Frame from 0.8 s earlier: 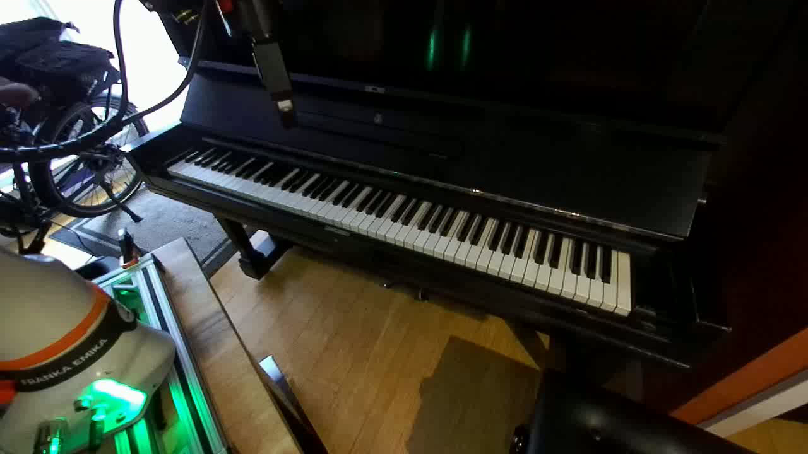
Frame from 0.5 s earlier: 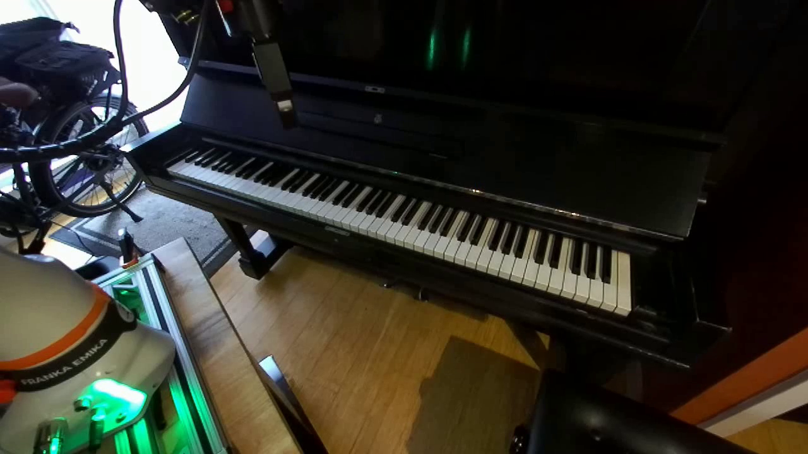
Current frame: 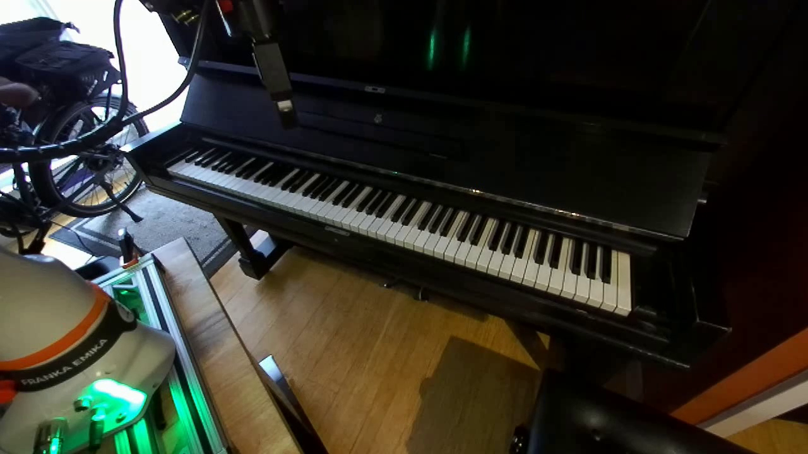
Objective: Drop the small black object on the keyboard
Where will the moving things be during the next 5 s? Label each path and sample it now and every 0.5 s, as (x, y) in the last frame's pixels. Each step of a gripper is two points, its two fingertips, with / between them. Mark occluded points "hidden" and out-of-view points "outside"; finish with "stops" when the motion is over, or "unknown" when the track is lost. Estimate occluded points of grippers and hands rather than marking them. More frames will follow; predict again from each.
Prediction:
gripper: (294, 128)/(290, 118) (329, 116)/(316, 111) (377, 116)/(348, 112) (396, 134)/(362, 129) (398, 132)/(364, 127) (399, 121)/(380, 119) (400, 123)/(399, 123) (403, 123)/(403, 123) (403, 124)/(403, 124) (403, 126)/(403, 126) (401, 131)/(401, 131)

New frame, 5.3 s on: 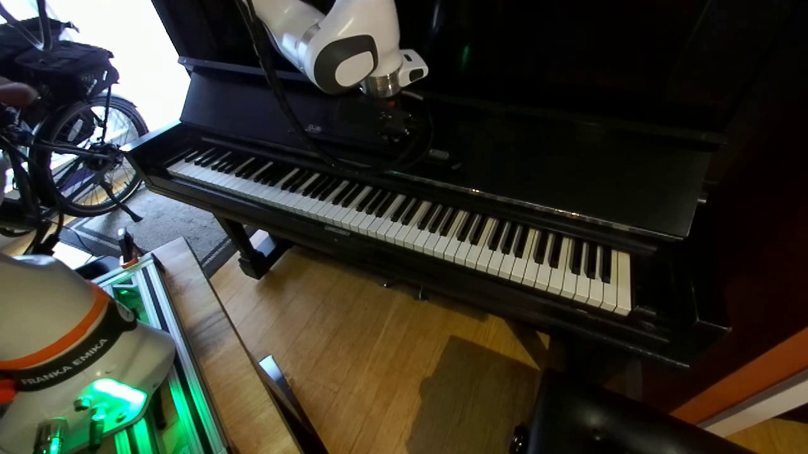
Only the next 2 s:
gripper: (396, 147)/(396, 147) (397, 146)/(397, 146) (386, 134)/(383, 133) (370, 132)/(345, 128) (341, 129)/(301, 127)

